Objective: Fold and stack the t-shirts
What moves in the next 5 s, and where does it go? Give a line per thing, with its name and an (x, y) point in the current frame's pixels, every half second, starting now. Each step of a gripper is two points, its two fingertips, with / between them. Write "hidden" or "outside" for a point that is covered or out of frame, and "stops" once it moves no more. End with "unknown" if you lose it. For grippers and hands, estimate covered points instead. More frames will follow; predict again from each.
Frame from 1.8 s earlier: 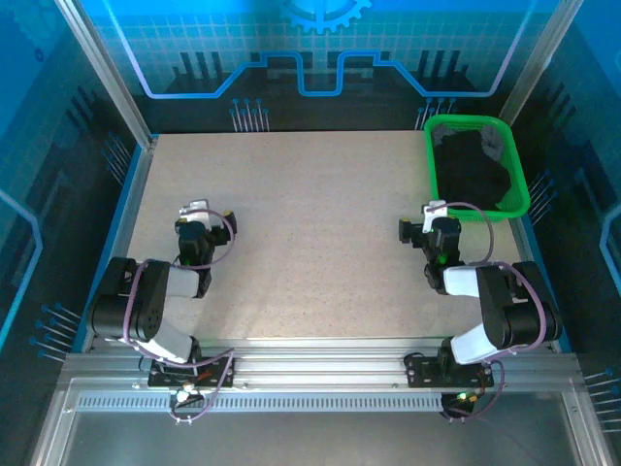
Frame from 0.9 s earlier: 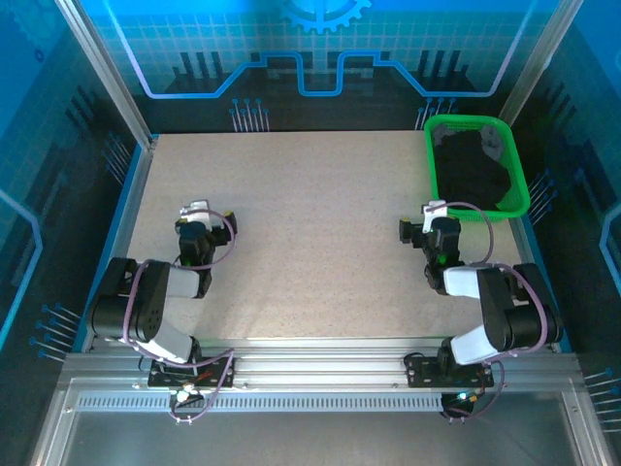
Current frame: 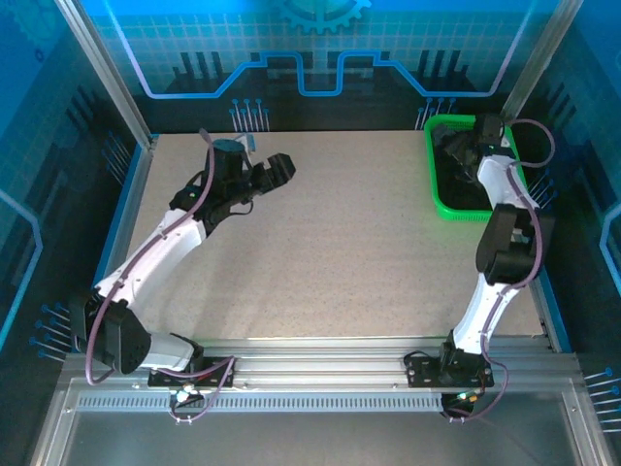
black t-shirt: (470, 172) (470, 172) (461, 172) (445, 153) (378, 165) (330, 196) (315, 222) (305, 236) (303, 231) (310, 217) (312, 217)
robot's left gripper: (263, 178)/(289, 165) (272, 184)/(289, 175) (275, 185)/(287, 179) (285, 187)/(296, 180) (266, 182)/(281, 174) (223, 216)/(239, 205) (237, 272)/(252, 254) (247, 266)/(248, 266) (204, 241)/(205, 240) (186, 201)/(188, 199) (213, 238)/(222, 224)
robot's right gripper: (456, 151)/(476, 174) (455, 178)/(458, 184) (463, 175)/(463, 175) (458, 138)/(458, 139) (391, 92)/(391, 92) (330, 188)/(347, 197) (361, 255)/(381, 260) (356, 266)/(368, 269) (378, 225)/(378, 225) (390, 203)/(390, 203) (382, 220)/(398, 223)

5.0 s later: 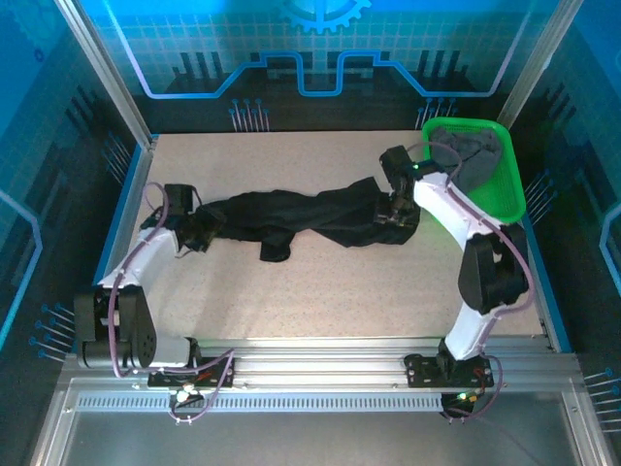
black t-shirt: (312, 217) (312, 217) (312, 217) (309, 216) (307, 215) (294, 208) (293, 209) (293, 209) (295, 207) (286, 214) (275, 223)
robot's left gripper: (212, 237)/(222, 223) (238, 241)/(243, 231) (231, 221)/(231, 221) (205, 221)/(205, 221) (210, 224)/(211, 224) (205, 189)/(208, 185) (193, 232)/(205, 222) (199, 237)/(214, 231) (220, 222)/(221, 222) (190, 150)/(190, 150) (179, 229)/(179, 229)
robot's right gripper: (383, 220)/(398, 222) (366, 238)/(382, 241) (359, 237)/(374, 241) (366, 221)/(381, 225) (369, 217)/(384, 219) (358, 216)/(374, 217) (357, 221)/(373, 222) (359, 227)/(375, 228) (374, 218)/(390, 222) (379, 196)/(394, 203) (369, 221)/(382, 231)

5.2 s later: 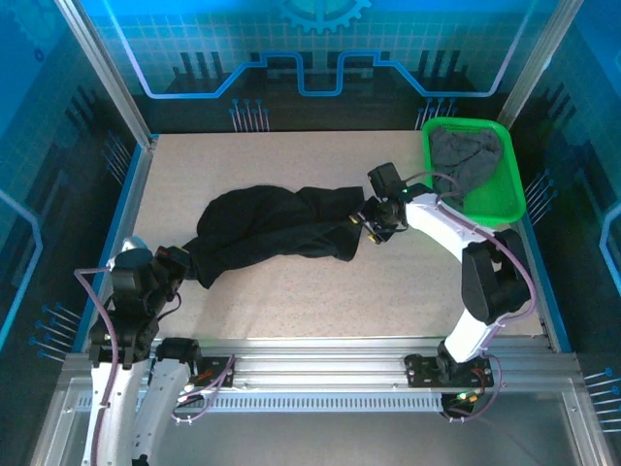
black t-shirt: (273, 228) (273, 228) (271, 222) (263, 197) (269, 187) (285, 187) (285, 119) (283, 103) (300, 183) (296, 191) (296, 191)
robot's left gripper: (181, 251)/(182, 251) (183, 248)/(183, 248) (183, 246)/(184, 246) (187, 199)/(187, 198) (114, 96)/(114, 95) (141, 52)/(141, 51) (143, 6)/(143, 5) (161, 141)/(161, 140) (214, 246)/(217, 230) (210, 249)/(214, 238) (223, 277)/(229, 266)
robot's right gripper: (357, 221)/(369, 234) (351, 218)/(357, 234) (351, 229)/(352, 232) (372, 161)/(372, 161) (420, 107)/(420, 107) (413, 87)/(413, 87) (403, 37)/(403, 37) (440, 113)/(440, 113) (418, 222)/(432, 233) (398, 231)/(410, 237) (404, 236)/(416, 243)

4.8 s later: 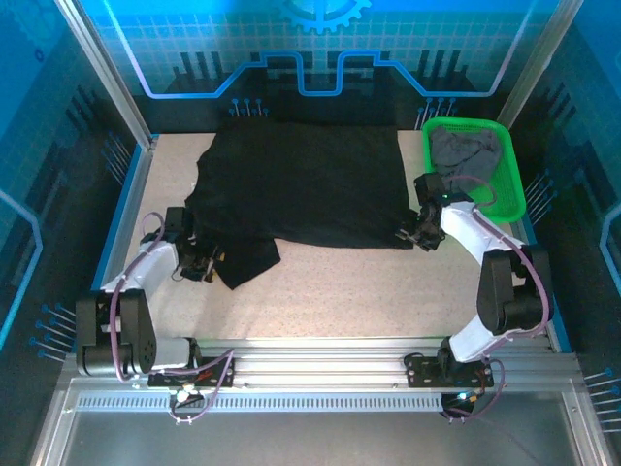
black t-shirt: (296, 191) (296, 191) (296, 193) (292, 206) (290, 211) (290, 211) (293, 225) (296, 229) (297, 219) (298, 209) (298, 209)
robot's left gripper: (216, 272)/(221, 260) (221, 284)/(230, 271) (228, 282)/(228, 281) (215, 307)/(215, 306) (215, 308)/(215, 308) (214, 303)/(214, 303) (204, 309)/(204, 308) (212, 271)/(212, 271) (207, 222)/(207, 222) (203, 212)/(203, 211) (188, 221)/(201, 204)
robot's right gripper: (403, 236)/(415, 243) (404, 237)/(416, 244) (409, 237)/(420, 244) (410, 256)/(419, 265) (409, 262)/(417, 271) (411, 259)/(412, 259) (429, 264)/(429, 264) (424, 263)/(424, 263) (415, 226)/(415, 226) (413, 223)/(414, 223) (408, 210)/(423, 220)

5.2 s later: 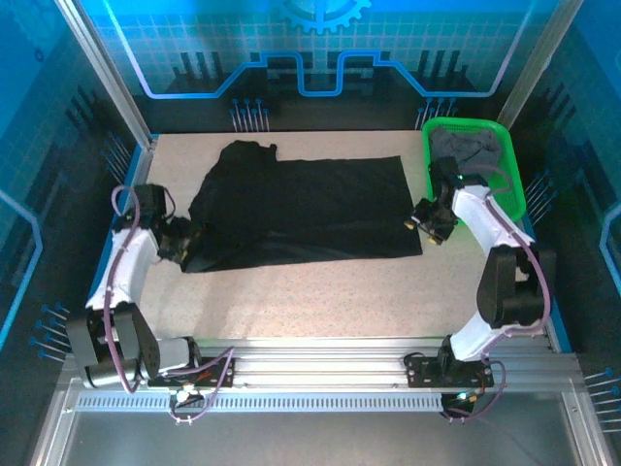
black t-shirt: (298, 209) (298, 209) (298, 209) (298, 209) (298, 209) (298, 209) (299, 209) (302, 209) (300, 202) (296, 181) (310, 231)
robot's left gripper: (185, 250)/(195, 235) (192, 272)/(198, 257) (190, 258)/(191, 254) (181, 257)/(183, 250) (189, 281)/(194, 268) (189, 281)/(195, 270) (190, 268)/(196, 256) (194, 263)/(195, 261) (186, 227)/(186, 226) (172, 197)/(172, 197) (190, 290)/(190, 289)
robot's right gripper: (412, 227)/(428, 237) (404, 248)/(417, 257) (404, 250)/(415, 257) (405, 250)/(416, 257) (404, 249)/(416, 257) (404, 249)/(417, 258) (406, 249)/(417, 257) (413, 252)/(413, 252) (412, 220)/(412, 220) (417, 197)/(417, 197) (430, 275)/(430, 275)

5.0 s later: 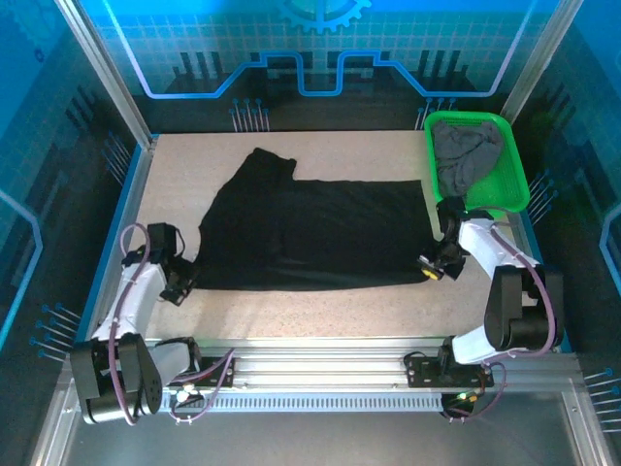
black t-shirt: (310, 231) (313, 239) (314, 241) (314, 241) (314, 241) (314, 241) (314, 241) (314, 241) (306, 240) (291, 243) (284, 246)
robot's left gripper: (190, 287)/(190, 287) (190, 301)/(191, 299) (193, 268)/(201, 257) (274, 236)/(284, 231) (277, 241)/(288, 238) (283, 247)/(284, 246) (289, 249)/(290, 249) (268, 244)/(279, 241) (230, 281)/(234, 276) (200, 281)/(203, 273) (199, 220)/(207, 207)
robot's right gripper: (430, 274)/(430, 274) (435, 285)/(436, 286) (417, 249)/(431, 256) (371, 232)/(383, 236) (363, 227)/(375, 231) (364, 227)/(375, 232) (364, 231)/(375, 236) (382, 254)/(390, 258) (384, 275)/(393, 277) (356, 284)/(364, 287) (350, 226)/(363, 231)

